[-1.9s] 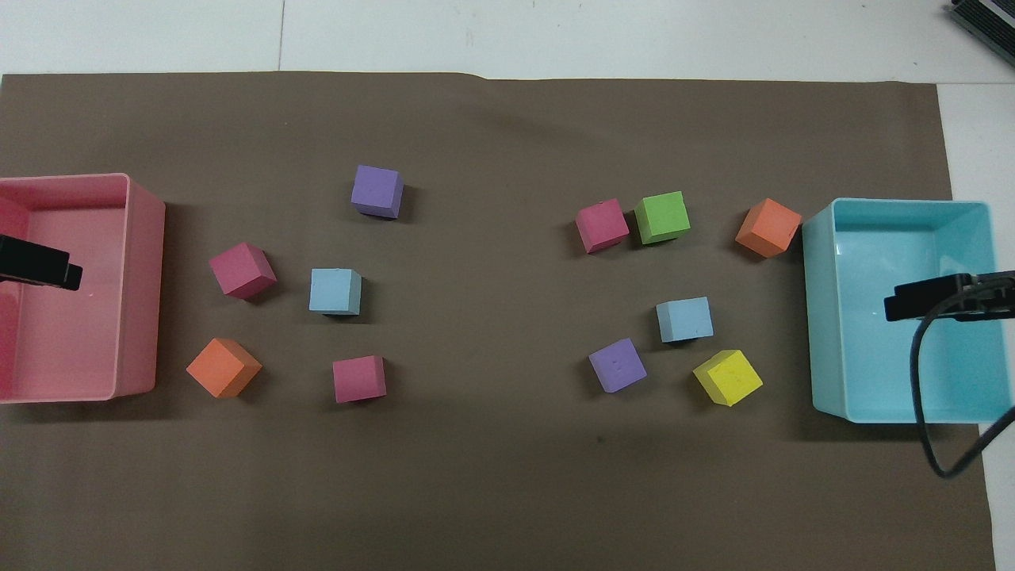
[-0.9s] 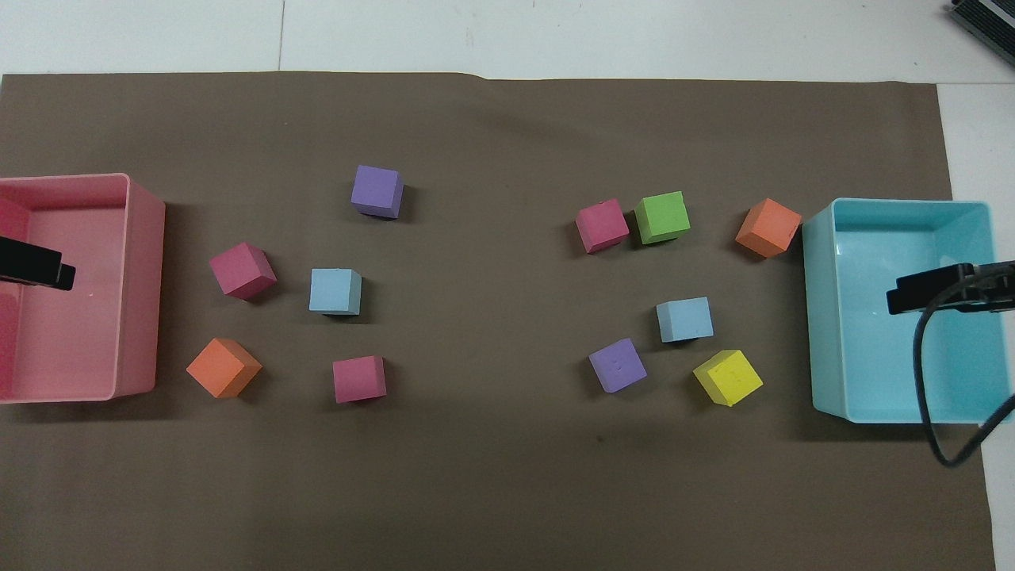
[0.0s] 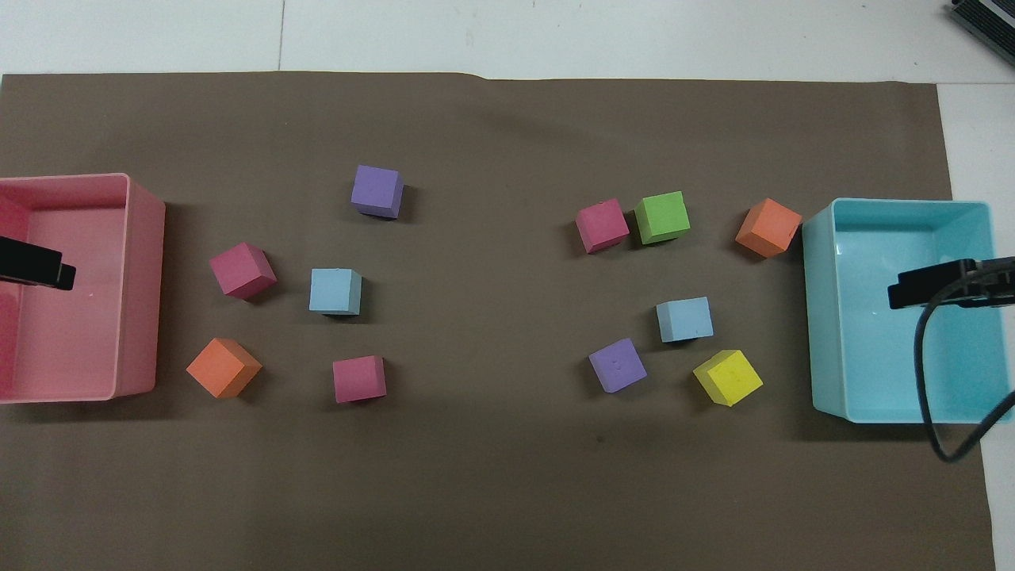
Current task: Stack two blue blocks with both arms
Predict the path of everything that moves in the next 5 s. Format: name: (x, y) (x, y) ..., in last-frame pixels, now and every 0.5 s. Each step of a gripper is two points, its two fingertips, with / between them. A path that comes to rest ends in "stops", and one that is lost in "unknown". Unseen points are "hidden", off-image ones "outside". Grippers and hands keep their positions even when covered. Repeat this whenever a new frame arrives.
robot's right gripper: (991, 294)/(898, 296) (946, 273)/(860, 278) (904, 266)/(830, 287) (807, 276)/(749, 306) (759, 290)/(707, 321) (729, 285)/(686, 322) (711, 296)/(672, 331) (701, 302)/(662, 337) (702, 302)/(664, 339) (708, 290)/(670, 328) (709, 287)/(672, 325)

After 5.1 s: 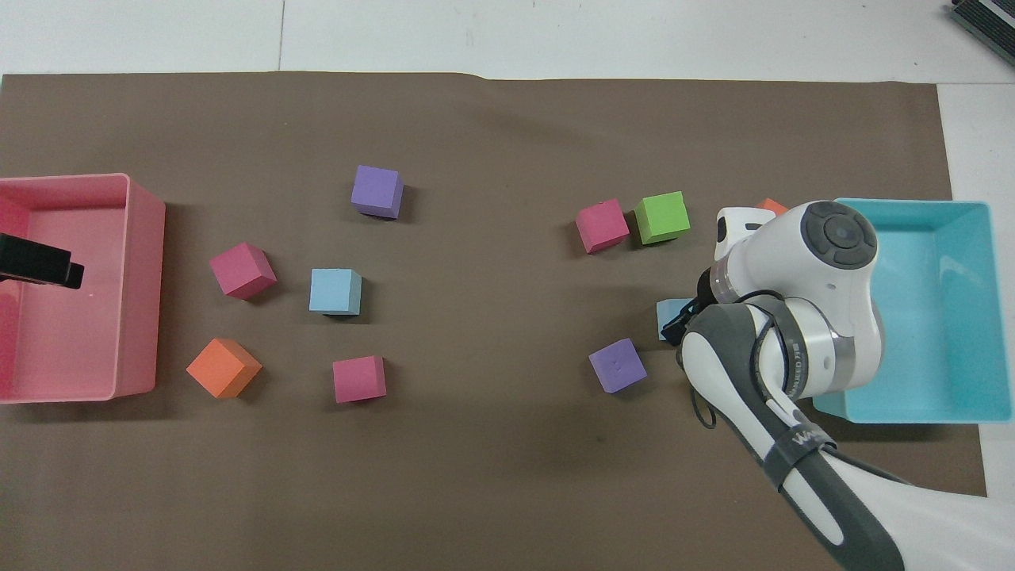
light blue block: (684, 319) (686, 317) (684, 317) (684, 317) (683, 310) (699, 282) (645, 285) (588, 285) hidden hidden hidden
robot's right gripper: (708, 289)/(670, 327) (711, 301)/(672, 336) (706, 306)/(666, 339) (699, 311)/(669, 334) (700, 306)/(671, 327) (720, 284)/(684, 300) (665, 286)/(629, 305) (590, 289)/(554, 307) (528, 291)/(492, 306) (513, 297)/(478, 313) (506, 297)/(471, 313)

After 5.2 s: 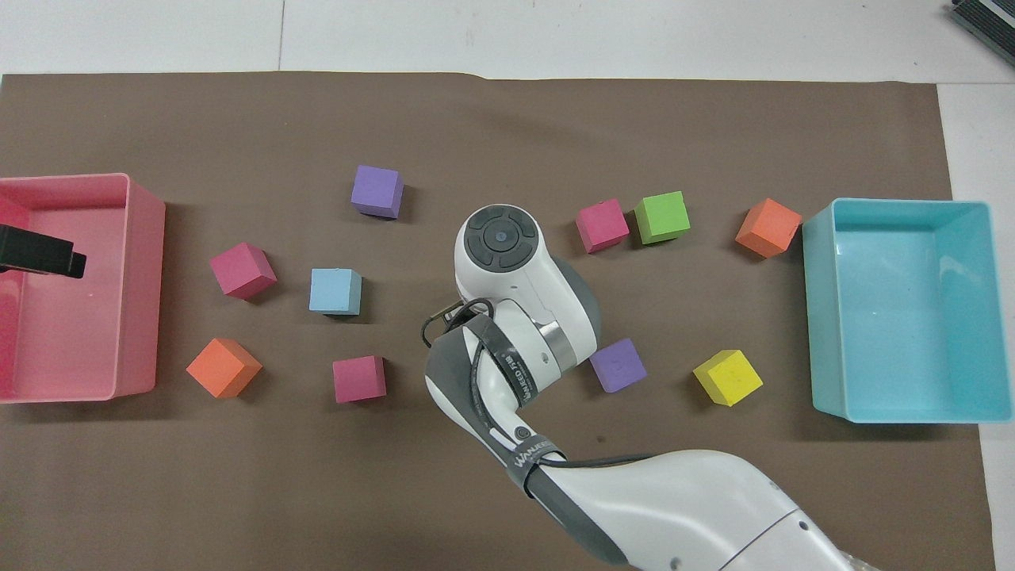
robot's left gripper: (73, 263)/outside (91, 253)/outside (119, 246)/(25, 234) (122, 240)/(28, 229) (199, 245)/(117, 229) (272, 247)/(202, 233) (326, 253)/(265, 244) (351, 265)/(294, 258) (357, 281)/(301, 274) (357, 294)/(302, 288) (348, 290)/(314, 288)
robot's right gripper: (504, 297)/(471, 315) (505, 300)/(473, 319) (508, 299)/(462, 324) (516, 282)/(463, 305) (533, 264)/(474, 274) (548, 255)/(498, 262) (525, 265)/(519, 265) (511, 281)/(511, 281) (524, 300)/(524, 300) (516, 305)/(516, 305) (518, 306)/(517, 307)

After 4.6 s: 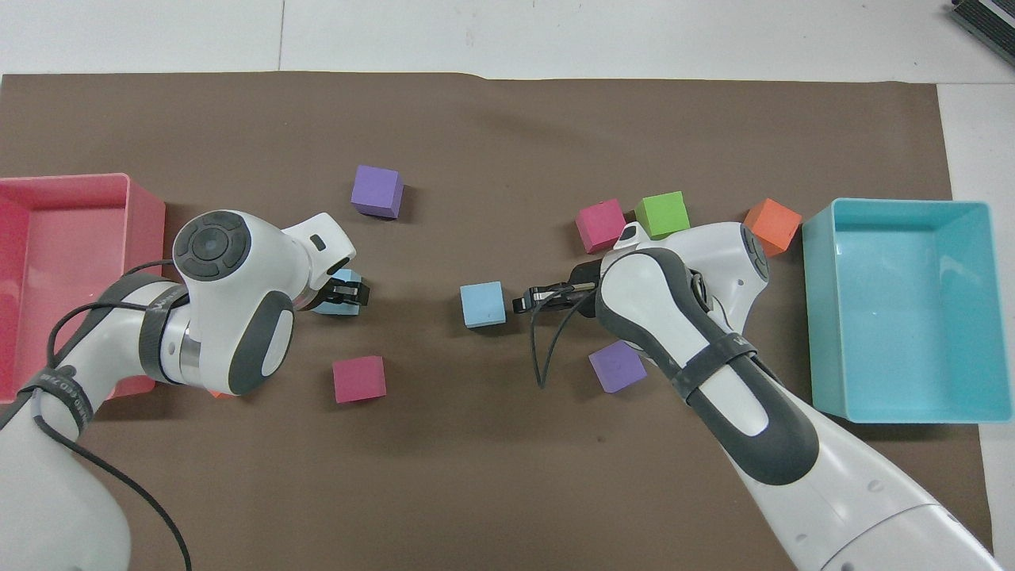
light blue block: (335, 292) (334, 278) (359, 267) (401, 262) hidden hidden hidden hidden hidden hidden hidden
robot's left gripper: (354, 294)/(306, 288) (348, 285)/(314, 283) (370, 264)/(332, 266) (458, 260)/(419, 265) (493, 281)/(456, 287) (502, 293)/(466, 298) (502, 299)/(466, 305) stops

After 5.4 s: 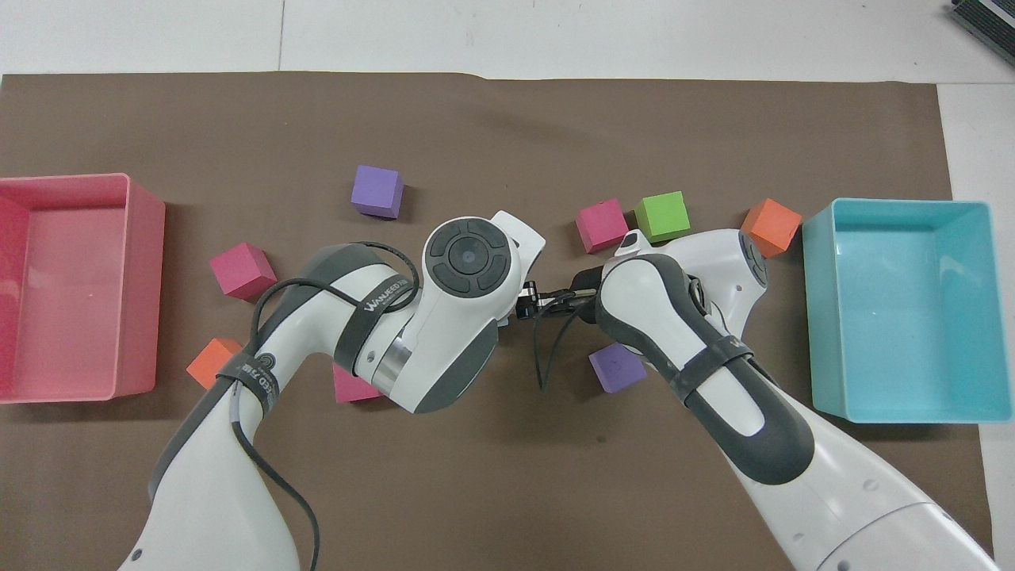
robot's left gripper: (500, 302)/(465, 308) (500, 302)/(465, 308) (500, 302)/(465, 308) (504, 301)/(460, 309) (511, 296)/(452, 307) (503, 270)/(444, 286) (465, 274)/(399, 283) (300, 287)/(223, 284) (155, 275)/(69, 272) (126, 234)/(35, 231) (141, 263)/(49, 258)
robot's right gripper: (520, 312)/(520, 312) (520, 312)/(520, 312) (521, 310)/(520, 310) (521, 310)/(520, 310) (521, 310)/(520, 310) (520, 308)/(520, 308) (531, 303)/(527, 304) (572, 287)/(541, 297) (659, 268)/(606, 290) (777, 244)/(713, 263) (865, 247)/(793, 245)

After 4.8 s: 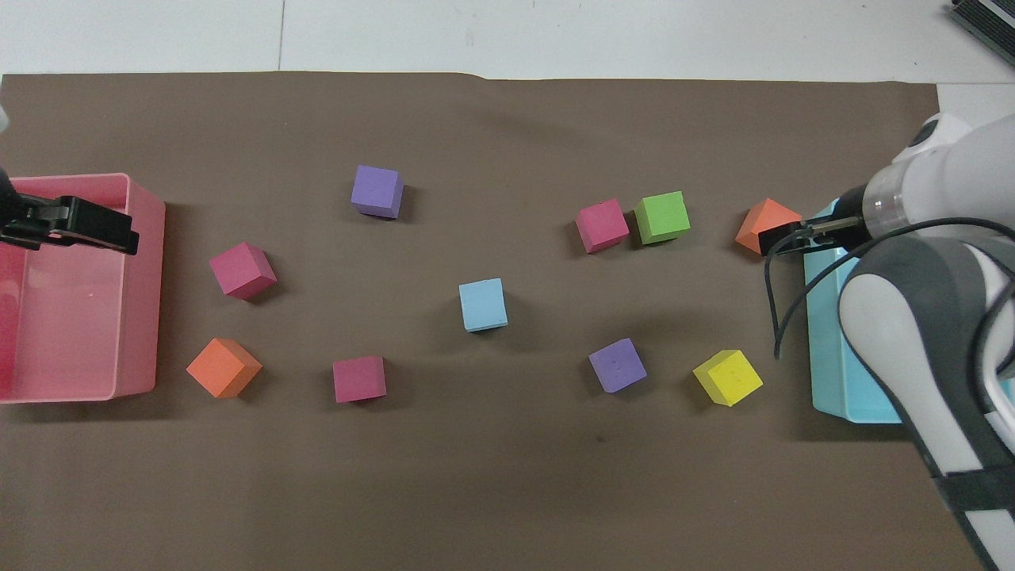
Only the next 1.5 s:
robot's left gripper: (128, 242)/(36, 239) (142, 265)/(50, 259) (150, 268)/(59, 261) (150, 268)/(58, 260)
robot's right gripper: (838, 237)/(769, 245) (886, 252)/(810, 250) (944, 247)/(858, 245) outside/(935, 273)

